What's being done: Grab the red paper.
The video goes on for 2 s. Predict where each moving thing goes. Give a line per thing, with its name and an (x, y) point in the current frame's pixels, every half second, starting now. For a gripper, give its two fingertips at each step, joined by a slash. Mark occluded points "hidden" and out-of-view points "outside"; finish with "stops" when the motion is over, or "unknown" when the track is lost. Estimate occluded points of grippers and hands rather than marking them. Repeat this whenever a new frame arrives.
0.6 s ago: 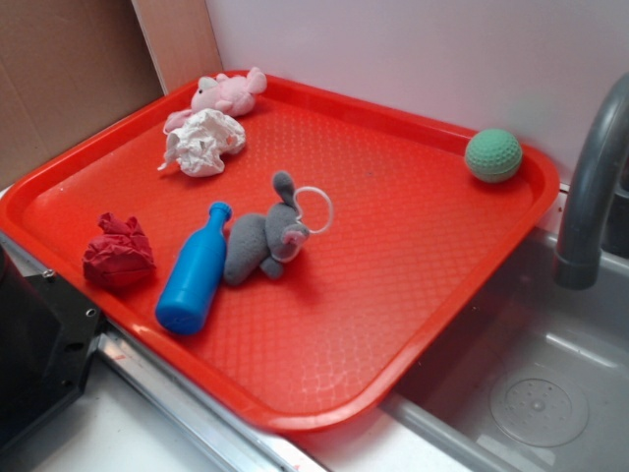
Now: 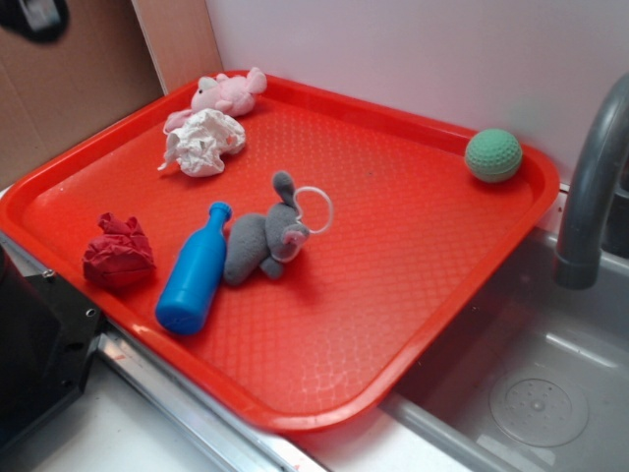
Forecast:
robot's right gripper: outside (86, 114)/(126, 142) (133, 211)/(164, 247) (137, 250)/(163, 289) (126, 214)/(151, 241)

